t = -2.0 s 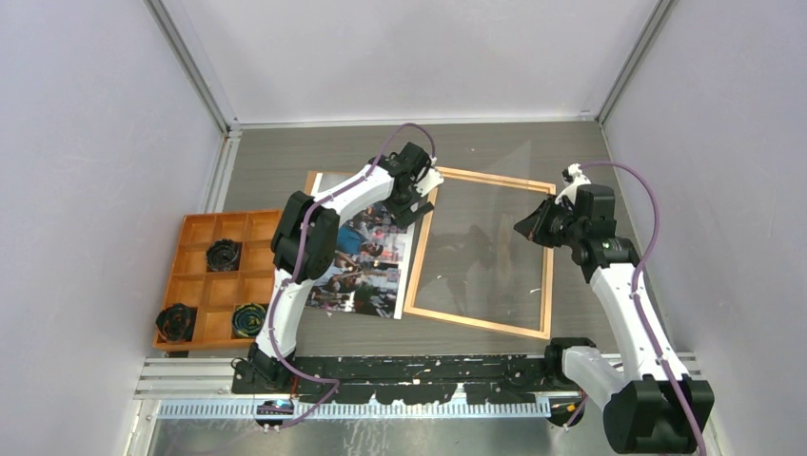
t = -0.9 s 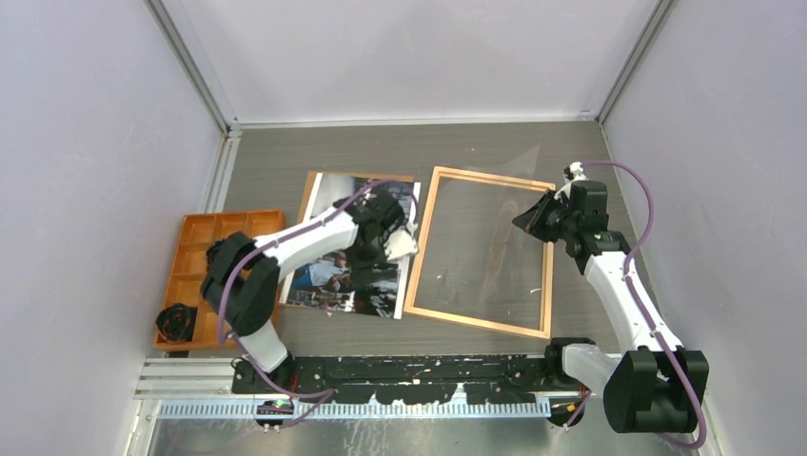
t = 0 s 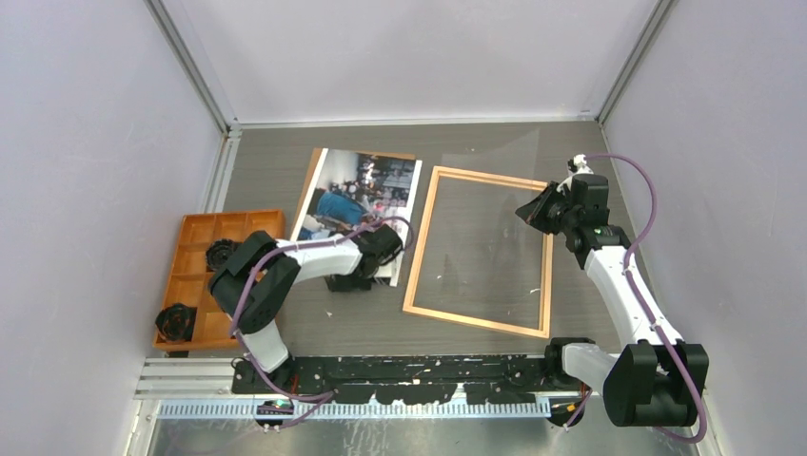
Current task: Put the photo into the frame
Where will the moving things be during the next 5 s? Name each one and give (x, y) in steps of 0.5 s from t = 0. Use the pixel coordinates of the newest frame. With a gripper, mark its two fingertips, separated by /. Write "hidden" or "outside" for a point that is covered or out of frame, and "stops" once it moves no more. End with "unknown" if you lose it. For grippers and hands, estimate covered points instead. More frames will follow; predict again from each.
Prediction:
colour photo print: (357, 214) (362, 195) (368, 175) stops
brown backing board: (352, 212) (357, 193) (363, 174) stops
robot's left gripper: (328, 242)/(328, 277) (330, 197)/(338, 229) (341, 198)/(354, 230) (350, 205)/(368, 234) (355, 207)/(375, 233) (351, 201)/(373, 226) (347, 199)/(370, 221) (398, 212)/(417, 231) (403, 236)/(410, 244) (403, 240)/(420, 262) (419, 213)/(435, 234)
robot's right gripper: (518, 212)/(518, 212) (517, 219)/(517, 219) (511, 222)/(511, 222) (498, 227)/(498, 227) (495, 229)/(495, 229) (489, 220)/(489, 220) (485, 205)/(485, 205) (510, 216)/(510, 216) (513, 222)/(513, 222) stops

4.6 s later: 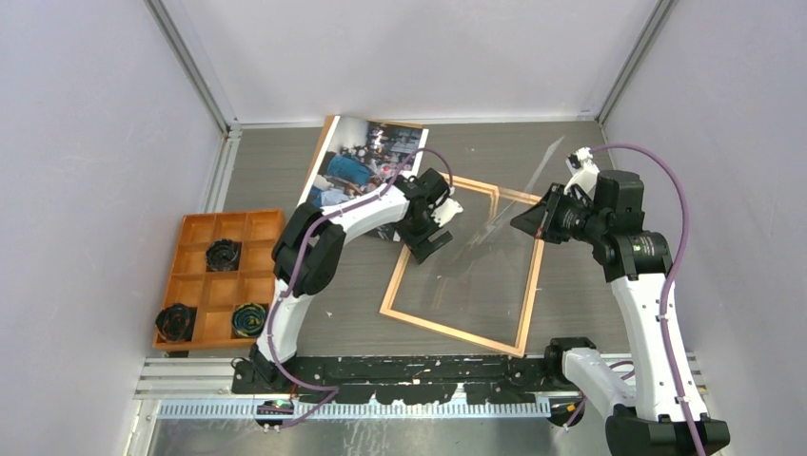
wooden picture frame: (474, 258) (474, 258) (473, 258) (478, 257) (440, 270) (417, 258) (397, 246) (407, 243) stops
clear plastic sheet: (485, 233) (485, 233) (485, 234) (487, 233) (487, 226) (476, 221) (469, 215) (441, 209) (411, 215) (406, 236) (408, 238)
robot's left gripper: (405, 239)/(422, 261) (417, 214)/(431, 234) (406, 217)/(419, 232) (419, 222)/(424, 228) (410, 208)/(411, 209) (365, 210)/(366, 211) (337, 224)/(338, 224) (327, 216)/(353, 211) (270, 192)/(304, 186) (288, 208)/(319, 210) (290, 211)/(321, 214)
robot's right gripper: (514, 221)/(514, 221) (514, 223)/(514, 223) (513, 225)/(513, 225) (513, 225)/(513, 225) (512, 218)/(512, 218) (508, 211)/(508, 211) (495, 194)/(496, 194) (461, 179)/(461, 179) (421, 171)/(421, 171) (433, 231)/(433, 231) (443, 224)/(443, 224)

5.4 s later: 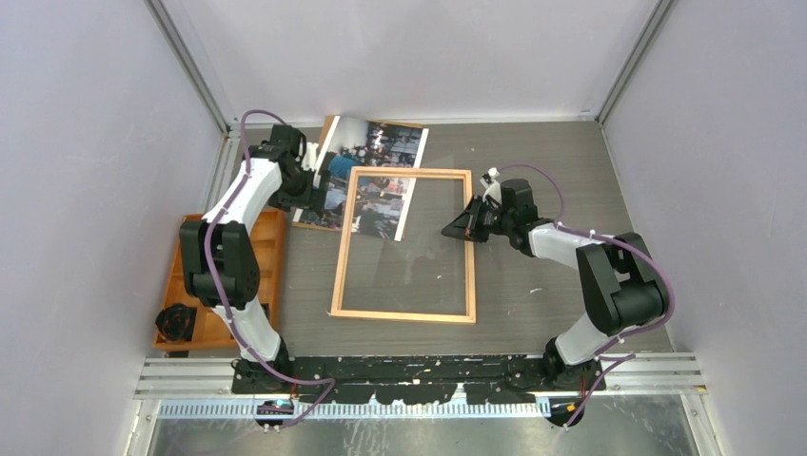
robot's left gripper: (291, 211)/(322, 215) (291, 212)/(322, 216) (293, 212)/(324, 216) (295, 212)/(326, 217) (299, 215)/(329, 221) (301, 229)/(329, 239) (305, 228)/(332, 240) (304, 228)/(332, 240) (304, 228)/(331, 239) (304, 227)/(331, 239) (310, 226)/(337, 239)
robot's right gripper: (443, 232)/(443, 232) (445, 234)/(445, 234) (450, 235)/(450, 235) (452, 237)/(452, 237) (451, 236)/(451, 236) (448, 227)/(448, 227) (451, 235)/(453, 236) (448, 238)/(461, 242) (451, 239)/(471, 243) (459, 228)/(477, 232) (465, 241)/(475, 244)

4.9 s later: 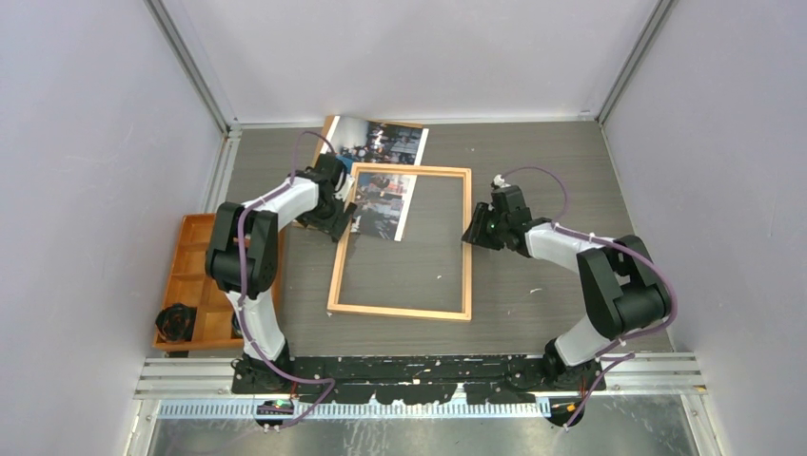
wooden picture frame: (405, 241) (421, 246) (444, 243) (462, 240) (469, 236) (469, 236) (469, 237) (470, 242) (470, 247) (471, 251) (475, 253)
clear plastic sheet: (405, 241) (421, 246) (444, 243) (462, 240) (469, 236) (469, 236) (469, 237) (470, 242) (470, 247) (471, 251) (475, 253)
robot's left gripper: (308, 226)/(335, 239) (318, 225)/(344, 241) (348, 218)/(370, 238) (371, 223)/(390, 246) (363, 214)/(384, 237) (309, 186)/(336, 202) (303, 197)/(330, 213) (300, 198)/(327, 214) (283, 176)/(312, 189) (286, 184)/(314, 195) (293, 183)/(318, 200)
robot's right gripper: (463, 238)/(475, 241) (480, 250)/(486, 252) (505, 251)/(522, 258) (516, 241)/(537, 251) (509, 225)/(531, 237) (440, 144)/(461, 150) (436, 154)/(455, 158) (470, 166)/(487, 172) (386, 157)/(407, 159) (386, 181)/(404, 184) (390, 184)/(408, 186)

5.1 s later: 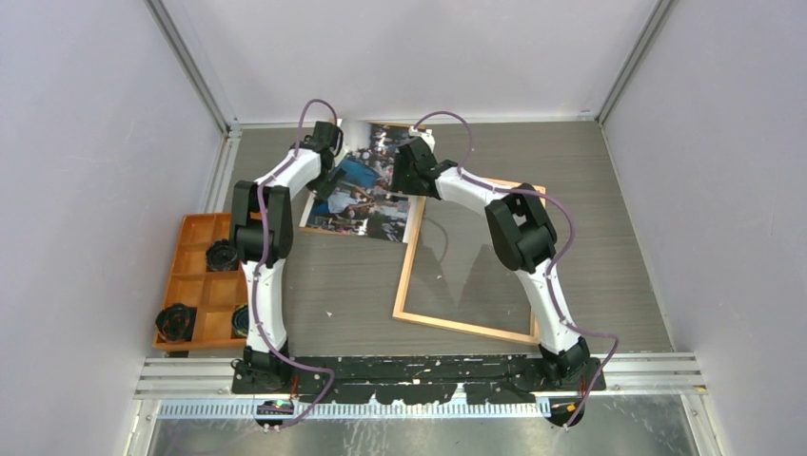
colour photo print: (369, 180) (361, 180) (361, 180) (359, 181) (355, 183) (351, 183) (349, 180) (415, 156) (510, 162) (555, 191) (535, 220)
robot's left gripper: (290, 180)/(315, 197) (285, 177)/(309, 196) (280, 161)/(309, 175) (284, 163)/(311, 176) (280, 165)/(306, 180) (278, 166)/(304, 182) (278, 165)/(304, 182) (273, 168)/(302, 185) (275, 178)/(306, 195) (277, 182)/(307, 199) (278, 185)/(308, 201)
robot's right gripper: (395, 187)/(414, 189) (403, 188)/(423, 191) (404, 173)/(423, 179) (399, 169)/(415, 176) (394, 170)/(408, 177) (381, 172)/(395, 177) (386, 175)/(387, 175) (415, 145)/(415, 145) (551, 160)/(551, 160) (507, 217)/(507, 217) (474, 216)/(474, 216)

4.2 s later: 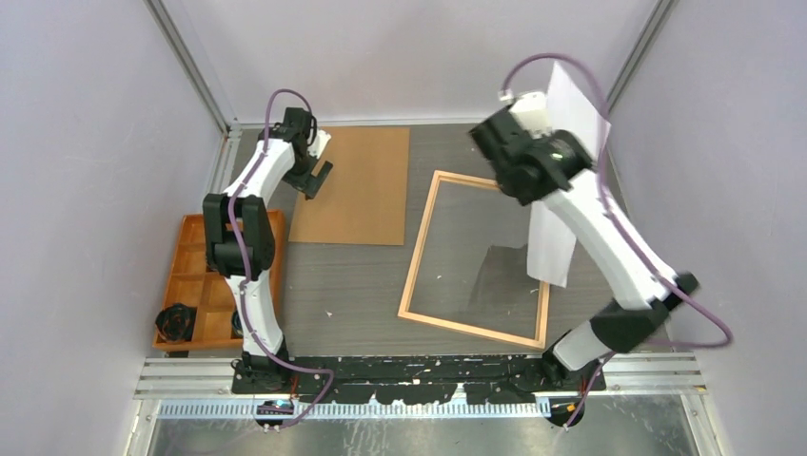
colour photo print: (566, 176) (546, 205) (525, 233) (505, 261) (502, 262) (498, 262) (489, 259) (483, 257) stops
robot's left gripper: (277, 181)/(307, 197) (277, 183)/(308, 199) (278, 184)/(308, 201) (277, 183)/(307, 200) (277, 183)/(307, 200) (277, 185)/(307, 202) (276, 185)/(306, 202) (273, 184)/(303, 201) (248, 159)/(279, 173) (252, 179)/(281, 192) (271, 180)/(299, 192)
robot's right gripper: (542, 171)/(542, 171) (487, 219)/(487, 219) (471, 217)/(471, 217) (474, 225)/(474, 225) (476, 227)/(476, 227) (456, 226)/(489, 229) (443, 223)/(480, 227) (434, 209)/(470, 218) (395, 174)/(427, 185) (388, 183)/(417, 194) (381, 177)/(408, 191)

